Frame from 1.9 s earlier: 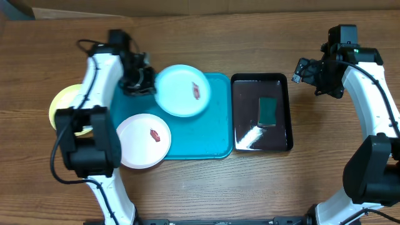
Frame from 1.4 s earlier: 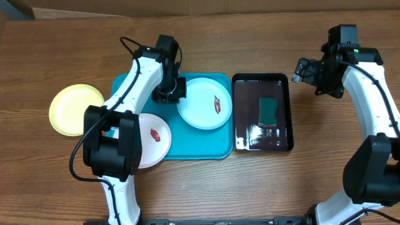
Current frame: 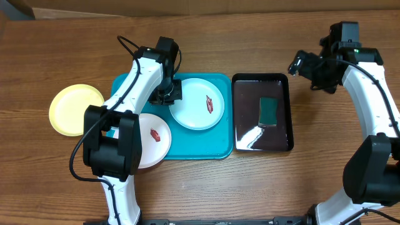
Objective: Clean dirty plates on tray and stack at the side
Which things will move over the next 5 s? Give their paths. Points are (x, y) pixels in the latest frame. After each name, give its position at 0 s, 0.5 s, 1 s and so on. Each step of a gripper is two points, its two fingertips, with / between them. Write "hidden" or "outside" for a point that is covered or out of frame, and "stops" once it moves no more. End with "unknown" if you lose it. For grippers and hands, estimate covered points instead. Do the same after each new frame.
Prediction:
green sponge: (267, 112) (267, 112) (267, 112) (264, 112) (261, 113) (262, 113) (261, 114) (261, 114) (260, 113) (260, 112) (257, 114)
robot's right gripper: (288, 70)/(314, 83) (298, 87)/(298, 87) (300, 95)/(300, 95) (289, 100)/(289, 100) (286, 97)/(299, 103) (265, 102)/(283, 107) (254, 110)/(273, 110) (253, 116)/(272, 117) (262, 117)/(263, 117) (262, 111)/(262, 111) (257, 114)/(257, 114)

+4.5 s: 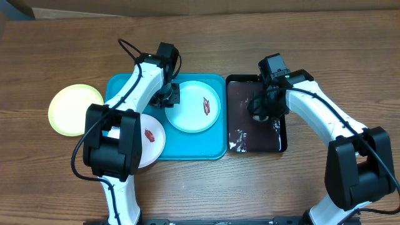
green sponge: (260, 112) (257, 114) (259, 115) (257, 111) (256, 108) (256, 106) (248, 97) (222, 99) (208, 106) (208, 108) (206, 109)
robot's right gripper: (262, 111)/(262, 111) (257, 114)/(257, 114) (258, 121)/(258, 121) (258, 108)/(258, 108) (259, 108)/(259, 108) (259, 105)/(259, 105) (253, 91)/(253, 91) (216, 94)/(216, 94) (212, 99)/(212, 99) (213, 104)/(213, 104) (211, 105)/(211, 105)

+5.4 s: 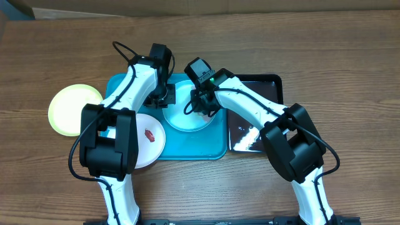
light blue plate: (190, 106) (190, 105) (190, 105) (190, 105) (190, 105) (191, 105) (191, 104) (205, 91) (219, 78) (237, 79) (252, 89)
green sponge: (203, 109) (215, 111) (233, 114) (252, 116) (258, 110) stops
robot's left gripper: (163, 106)/(163, 106) (163, 106)/(163, 106) (163, 105)/(165, 105) (162, 104)/(167, 104) (162, 103)/(169, 102) (163, 105)/(169, 105) (163, 103)/(163, 103) (156, 76)/(156, 76) (180, 63)/(180, 63) (211, 71)/(211, 71) (224, 82)/(224, 82)
robot's right gripper: (203, 107)/(203, 107) (191, 107)/(191, 107) (246, 99)/(246, 99) (252, 111)/(264, 111) (259, 93)/(281, 95) (295, 87)/(323, 99) (301, 82)/(328, 95) (302, 73)/(328, 87) stops

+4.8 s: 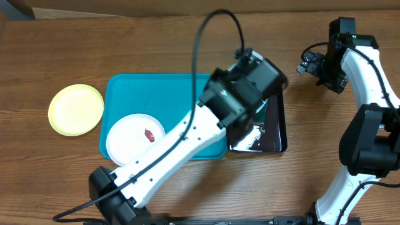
light blue plate: (248, 86) (257, 94) (257, 95) (254, 94) (187, 74) (107, 70) (66, 95) (73, 107) (75, 109) stops
robot's left gripper: (220, 78)/(220, 78) (232, 86)/(232, 87) (242, 90)/(242, 90) (237, 89)/(237, 89) (180, 72)/(180, 72) (68, 85)/(68, 85) (50, 122)/(50, 122) (60, 129)/(66, 118) (97, 139)/(101, 131) (110, 156)/(116, 150) (108, 157)/(114, 151)

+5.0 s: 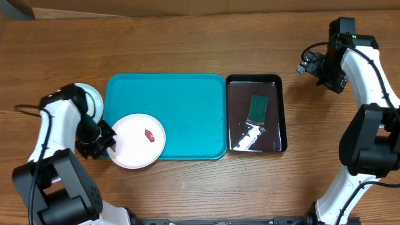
pale pink plate: (136, 141) (136, 141) (136, 141) (139, 136) (146, 123) (175, 109) (181, 114) stops
robot's left gripper: (108, 157)/(114, 151) (112, 162)/(118, 157) (113, 161)/(117, 158) (117, 162)/(117, 162) (123, 139)/(123, 139) (148, 118)/(148, 118) (149, 120)/(159, 116) (147, 108)/(158, 107) (148, 109)/(155, 108) (149, 112)/(156, 111) (154, 115)/(154, 115)

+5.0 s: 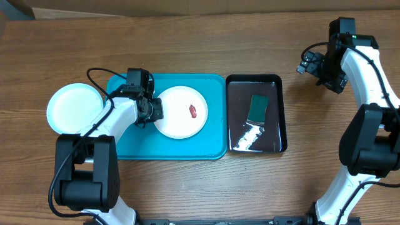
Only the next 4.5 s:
robot's right gripper: (301, 73)/(328, 87) (301, 73)/(328, 87) (290, 80)/(313, 92) (260, 87)/(287, 91) (247, 103)/(272, 105) (253, 109)/(266, 110) (251, 109)/(268, 111) (261, 111)/(261, 111) (262, 109)/(262, 109) (262, 107)/(262, 107)

